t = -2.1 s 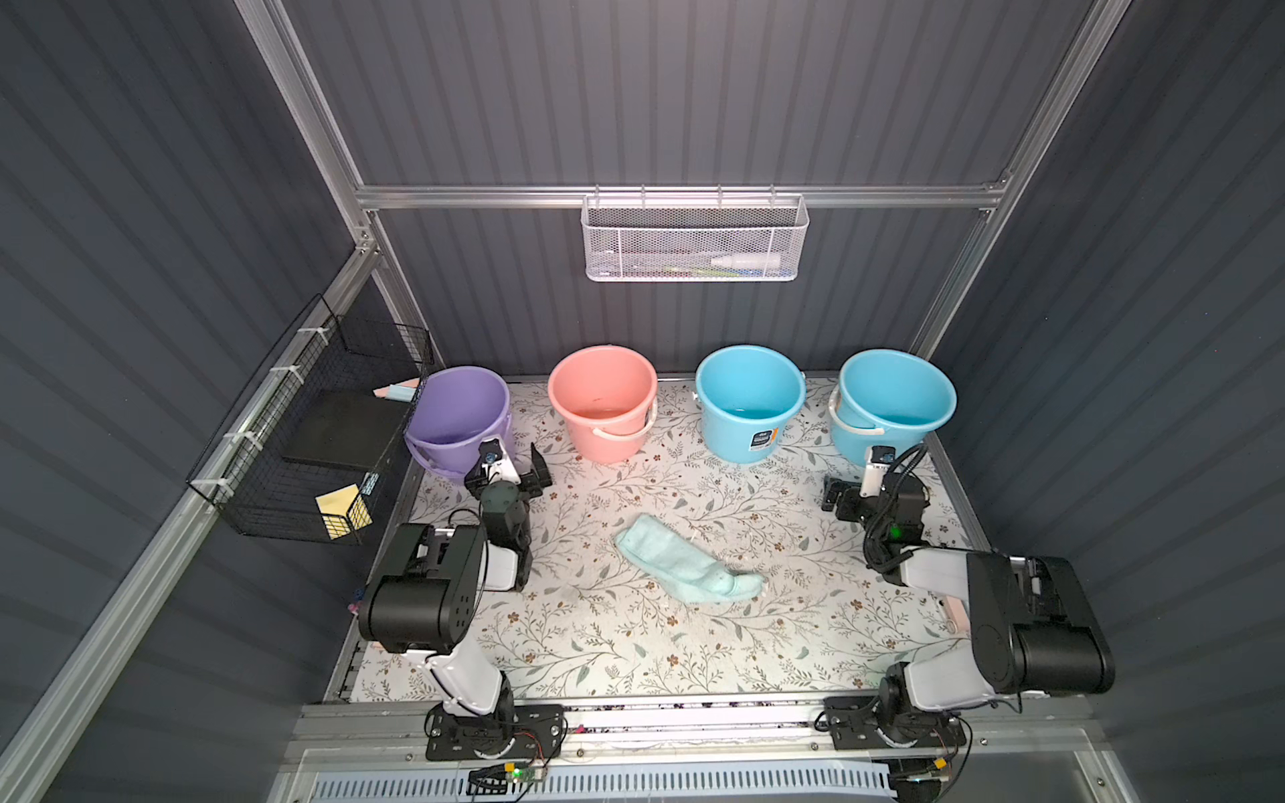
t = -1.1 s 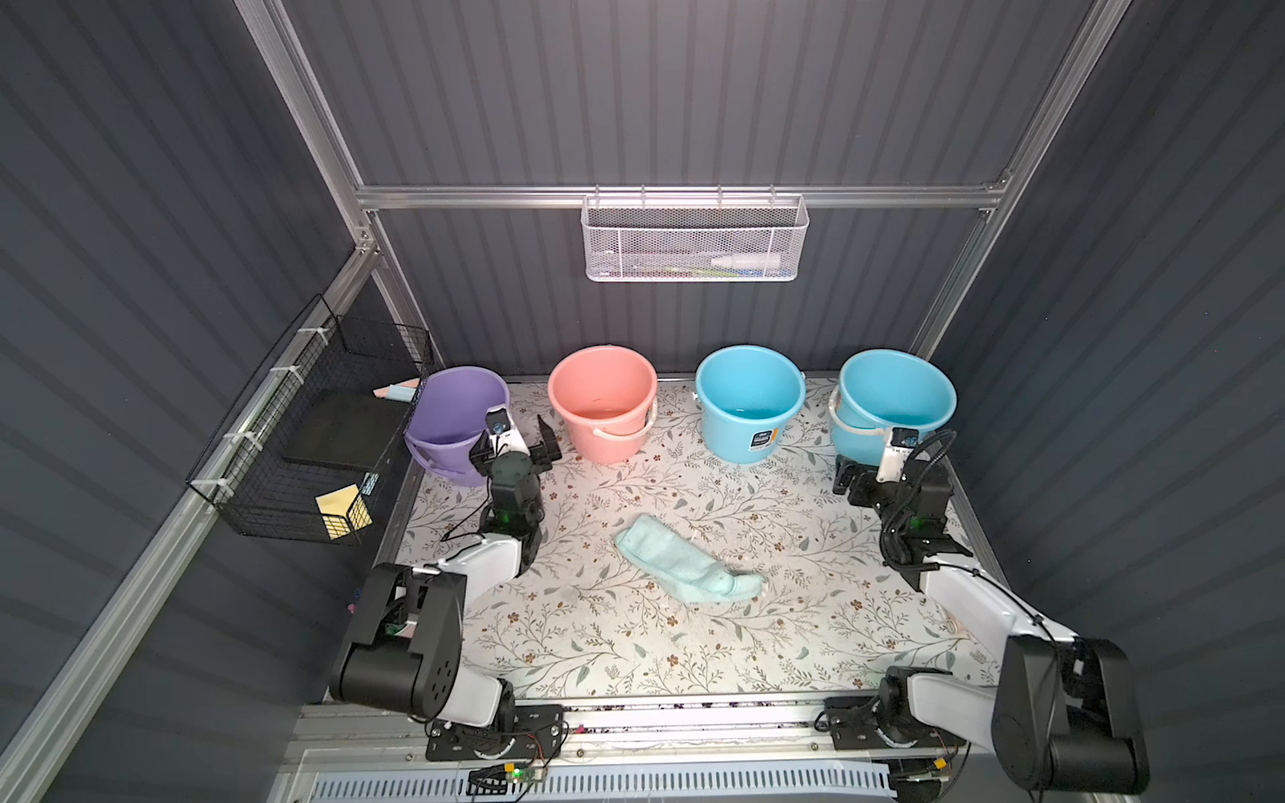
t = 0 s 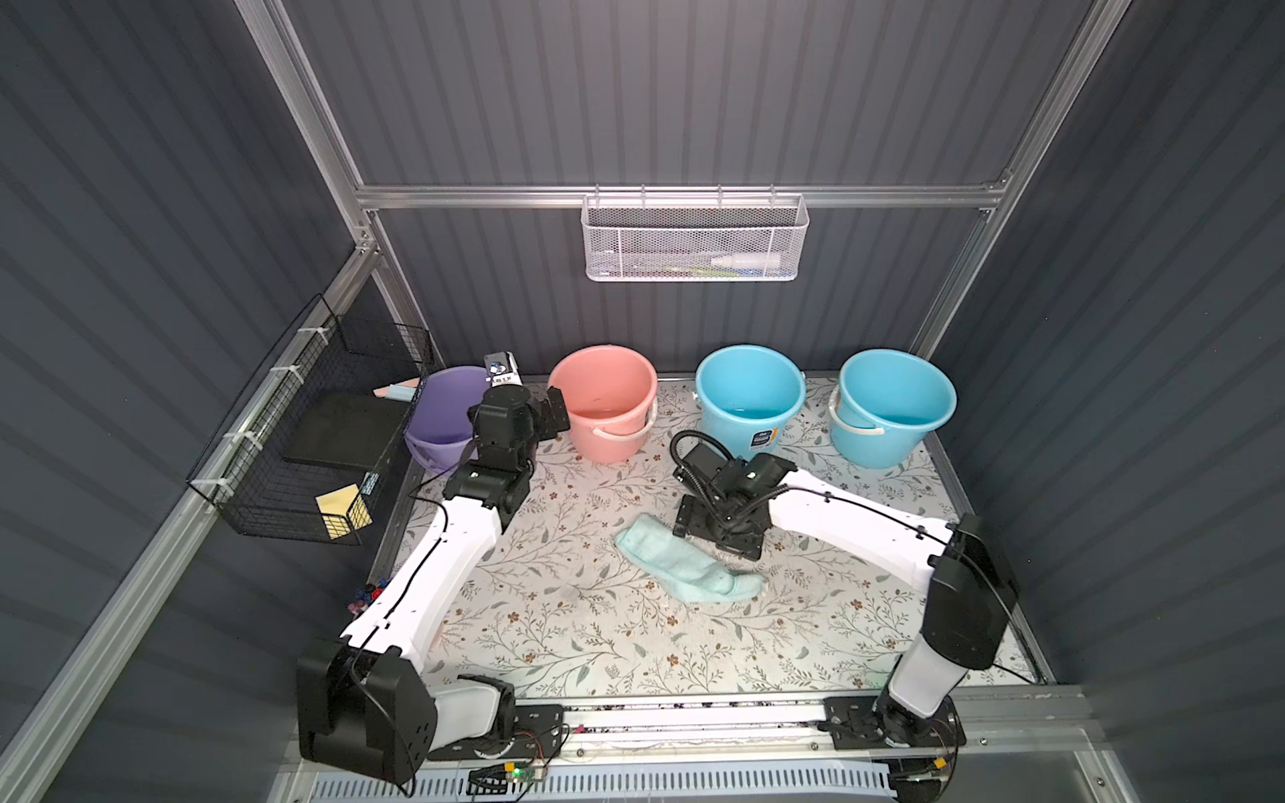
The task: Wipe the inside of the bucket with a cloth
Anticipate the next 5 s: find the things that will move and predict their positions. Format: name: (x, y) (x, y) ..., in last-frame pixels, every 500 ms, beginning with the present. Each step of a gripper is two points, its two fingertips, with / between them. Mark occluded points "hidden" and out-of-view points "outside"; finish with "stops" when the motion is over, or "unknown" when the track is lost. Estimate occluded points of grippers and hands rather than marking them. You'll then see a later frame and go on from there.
mint green cloth: (685, 562) (684, 567) (687, 569) (713, 555) (765, 524) (817, 492) (837, 486) (857, 480) (877, 474) stops
robot's left gripper: (497, 402)/(551, 391) (494, 405)/(549, 394) (493, 406)/(548, 396) (506, 402)/(558, 391) (519, 383)/(561, 357) (576, 388)/(609, 365) (642, 390)/(674, 370) (703, 408)/(732, 386) (708, 412)/(731, 391) (714, 410)/(725, 400) (716, 407)/(721, 403)
robot's right gripper: (685, 531)/(735, 547) (673, 565)/(717, 589) (688, 576)/(705, 586) (715, 546)/(718, 547) (770, 518)/(773, 520) (839, 498)/(842, 499) (894, 487)/(897, 488) (902, 484)/(905, 486) stops

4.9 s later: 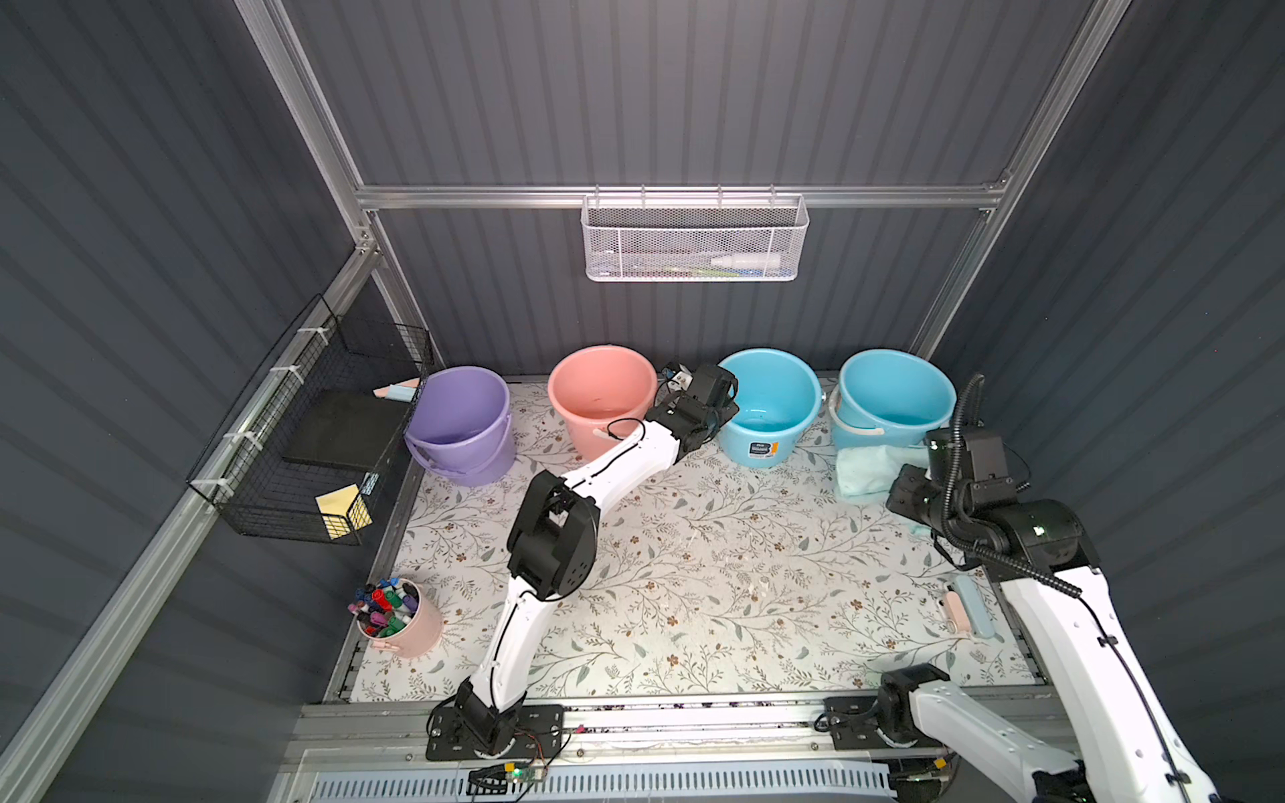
light blue bucket with label: (767, 408) (748, 437) (730, 466) (717, 488) (713, 498) (709, 508) (709, 506) (716, 512) stops
mint green cloth: (879, 474) (825, 468) (770, 461) (729, 469) (709, 496) (689, 524) (689, 518) (698, 528) stops
robot's left gripper: (717, 407)/(721, 403) (703, 406)/(709, 403) (679, 439)/(686, 437) (667, 472)/(673, 471) (658, 487)/(664, 486) stops
robot's right gripper: (908, 487)/(911, 488) (912, 463)/(915, 464) (841, 438)/(844, 438) (753, 466)/(756, 465) (724, 493)/(726, 490) (686, 526)/(688, 523) (682, 511)/(684, 509) (711, 499)/(713, 497) (734, 544)/(734, 542) (708, 565)/(708, 562) (691, 540)/(691, 538)

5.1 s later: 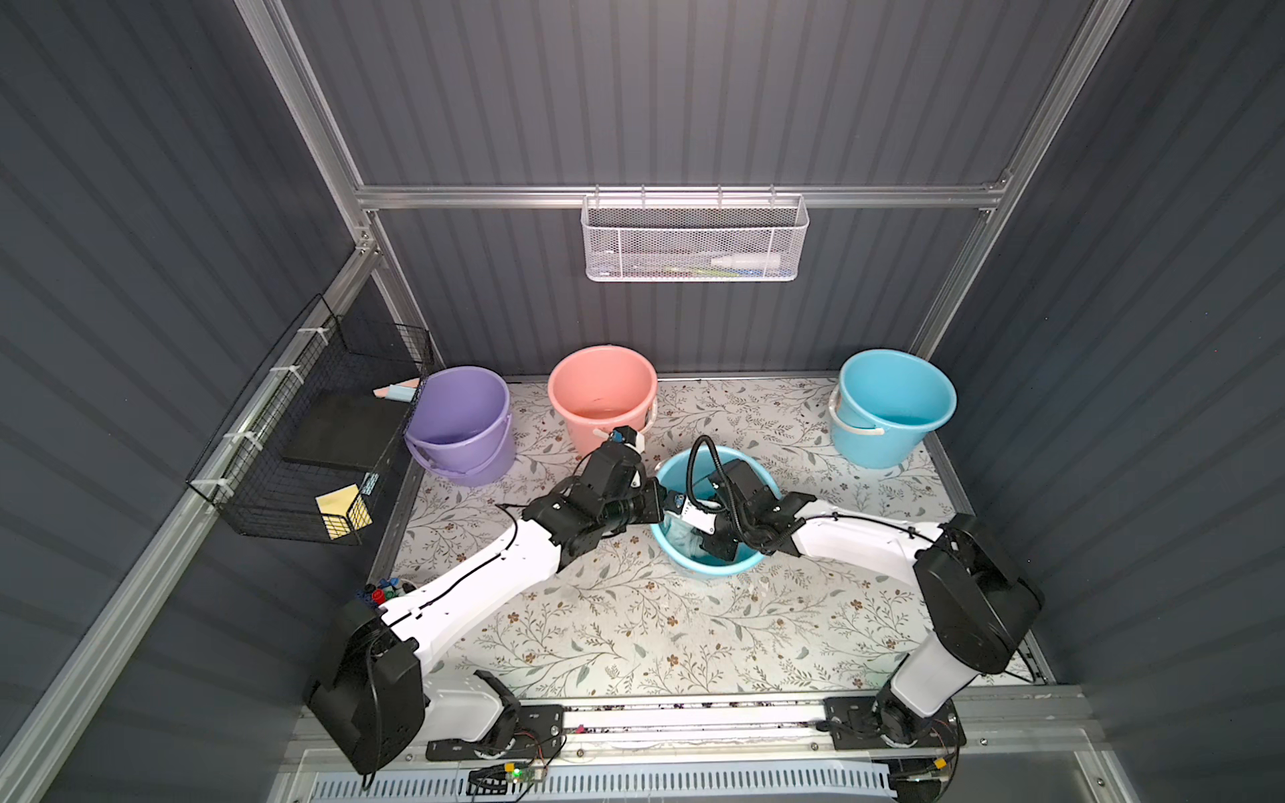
light blue bucket with label: (715, 516) (720, 518) (719, 520) (717, 523) (715, 525) (718, 522) (722, 525) (727, 532) (729, 544) (719, 532) (719, 529)
mint green cloth: (691, 534) (697, 537) (697, 540) (694, 542) (691, 544) (691, 538) (706, 540) (723, 558) (713, 566) (705, 548) (710, 494)
robot's right gripper: (694, 532)/(694, 529) (718, 507)/(719, 504) (745, 540)/(745, 538) (729, 582)/(730, 580) (696, 568)/(696, 566) (700, 527)/(701, 525) (732, 521)/(733, 519) (746, 554)/(747, 551) (726, 584)/(727, 581) (719, 543)/(720, 541) (735, 492)/(735, 490)

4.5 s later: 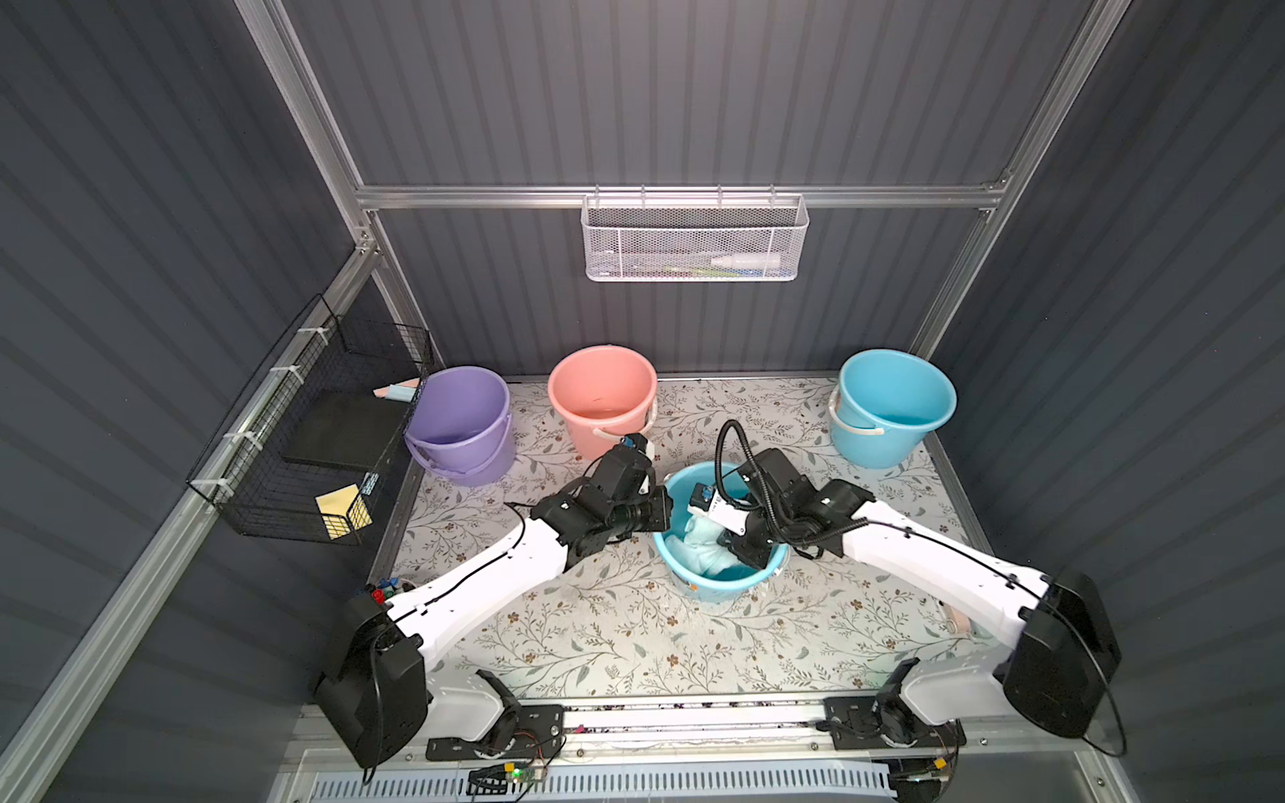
mint green cloth: (705, 548) (710, 494) (709, 482) (701, 534) (698, 541) (708, 525) (729, 483) (733, 502) (724, 537) (715, 547) (726, 537)
robot's right gripper: (719, 543)/(720, 541) (735, 492)/(735, 490) (711, 479)/(711, 476) (704, 501)/(703, 498) (701, 523)/(701, 521) (716, 513)/(716, 510) (740, 489)/(740, 487) (743, 493)/(742, 490) (734, 518)/(733, 516) (724, 534)/(724, 532) (747, 523)/(747, 521)

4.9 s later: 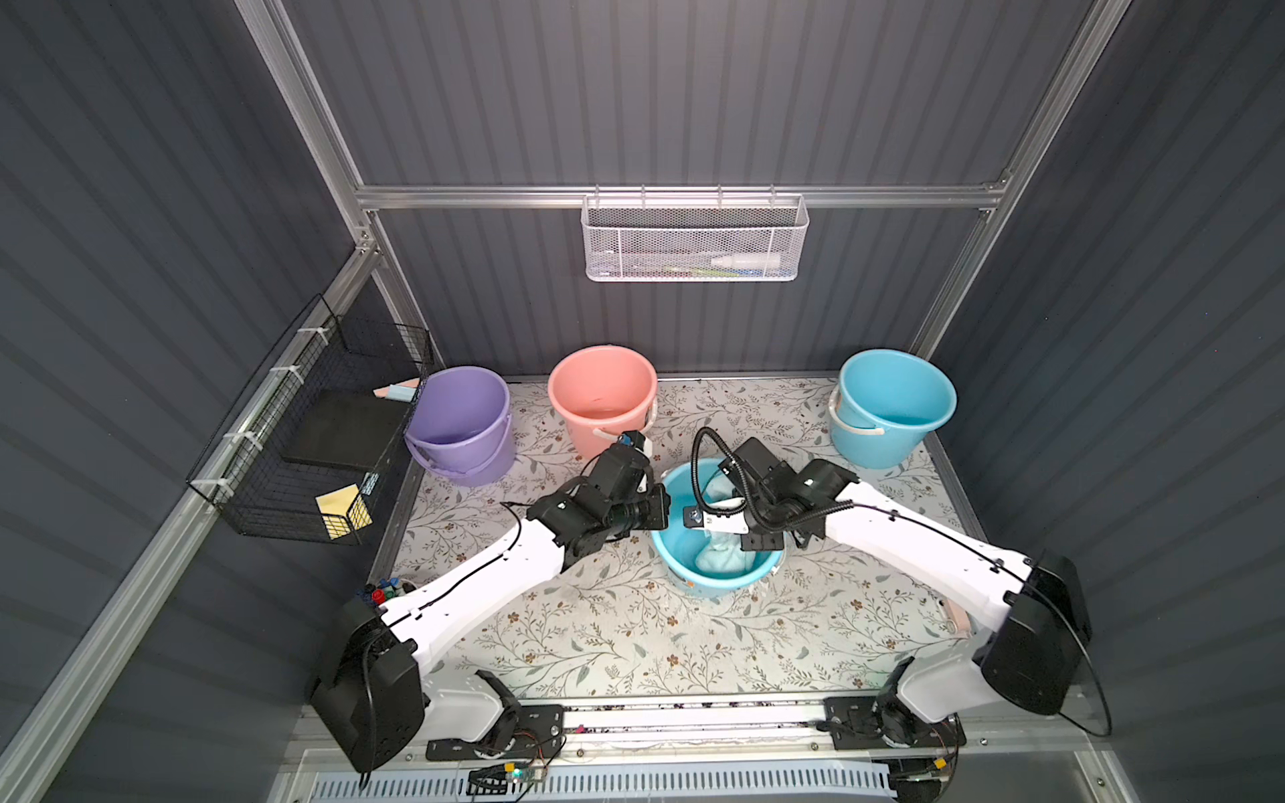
robot's right gripper: (740, 525)/(740, 522) (762, 524)/(763, 522) (752, 537)/(753, 535) (734, 555)/(735, 553) (722, 557)/(724, 555) (732, 541)/(733, 539) (726, 552)/(728, 551) (705, 559)/(707, 559) (700, 567)/(702, 567) (705, 558)/(707, 558) (688, 542)/(690, 543)

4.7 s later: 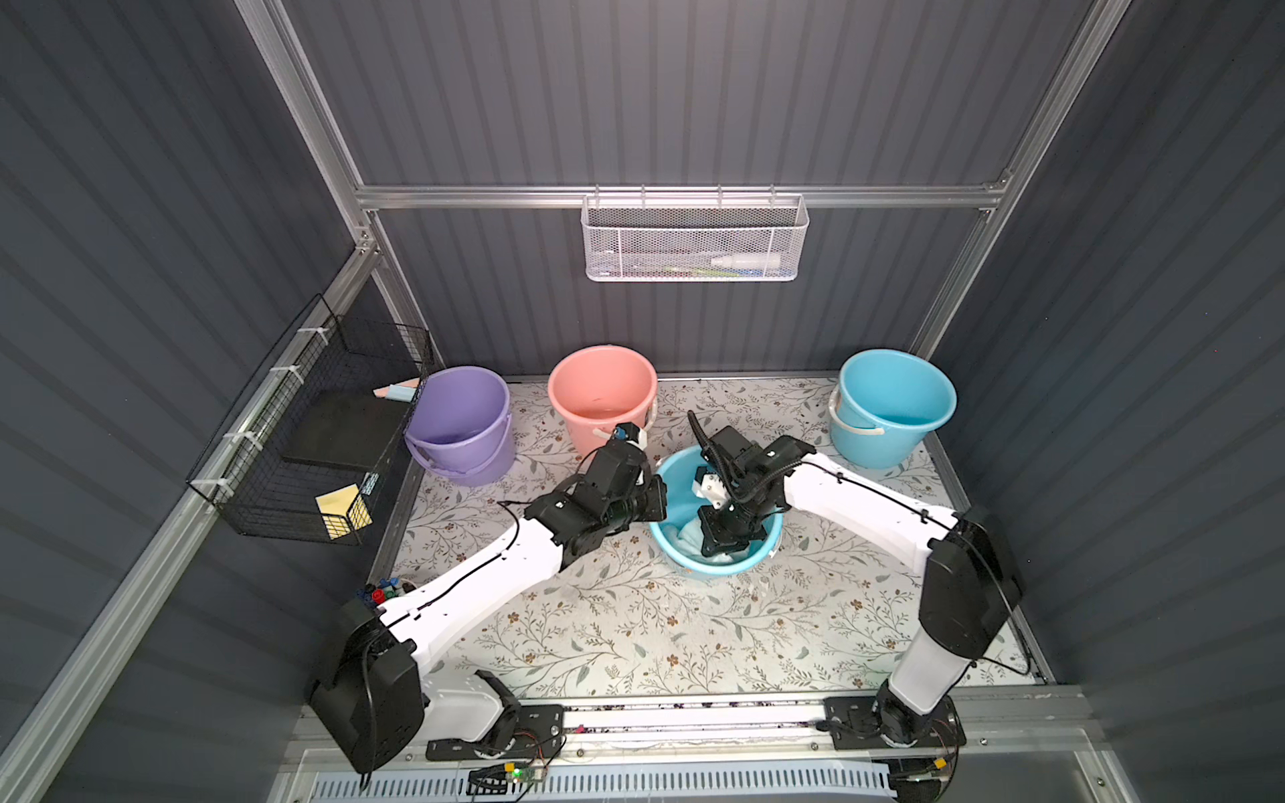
mint green cloth: (705, 538) (702, 536) (699, 535) (696, 527) (693, 508) (691, 490) (700, 490) (732, 522) (727, 543) (694, 522) (699, 483)
robot's right gripper: (705, 556)/(707, 555) (679, 534)/(681, 535) (671, 521)/(672, 522) (673, 541)/(675, 542) (685, 532)/(687, 532) (692, 504)/(694, 503) (696, 476)/(697, 473) (749, 498)/(750, 495) (749, 557)/(750, 554) (688, 528)/(689, 526) (709, 461)/(710, 459)

